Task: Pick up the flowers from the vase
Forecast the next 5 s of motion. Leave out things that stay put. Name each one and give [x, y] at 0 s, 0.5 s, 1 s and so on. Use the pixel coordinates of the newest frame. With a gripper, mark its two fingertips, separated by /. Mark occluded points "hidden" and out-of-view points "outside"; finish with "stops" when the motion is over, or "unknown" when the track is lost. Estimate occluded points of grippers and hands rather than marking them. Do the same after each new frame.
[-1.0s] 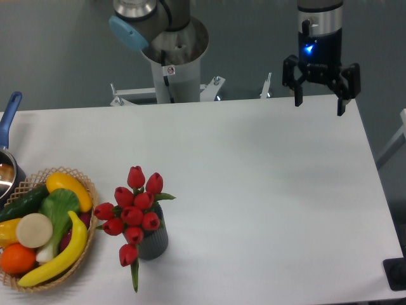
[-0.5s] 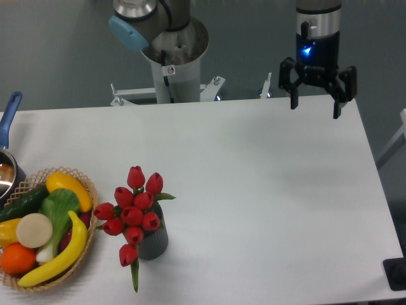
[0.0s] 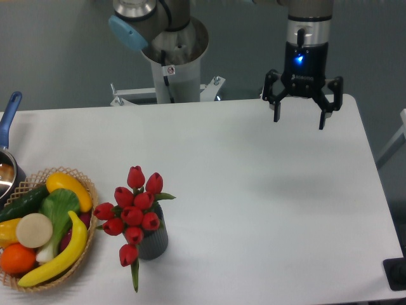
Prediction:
red tulip bouquet: [133, 214] [133, 214] [133, 214] [133, 214] [133, 214] [133, 214] [133, 215] [131, 216] [129, 216] [123, 207] [117, 189]
gripper: [319, 127]/[278, 120] [279, 146]/[239, 134] [230, 169]/[194, 148] [188, 192]/[158, 165] [170, 212]/[142, 182] [163, 228]/[137, 197] [154, 232]/[130, 201] [145, 232]/[130, 211] [146, 229]/[132, 212] [137, 218]/[123, 201] [131, 206]/[113, 188]

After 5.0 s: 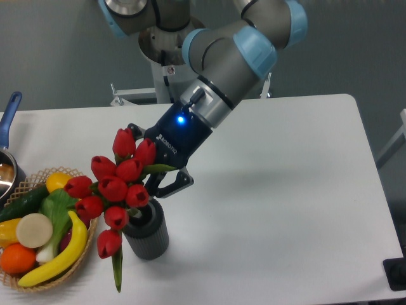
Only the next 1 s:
red tulip bouquet: [117, 189] [144, 161] [254, 144]
gripper: [131, 206]/[113, 188] [149, 186]/[126, 167] [258, 162]/[229, 148]

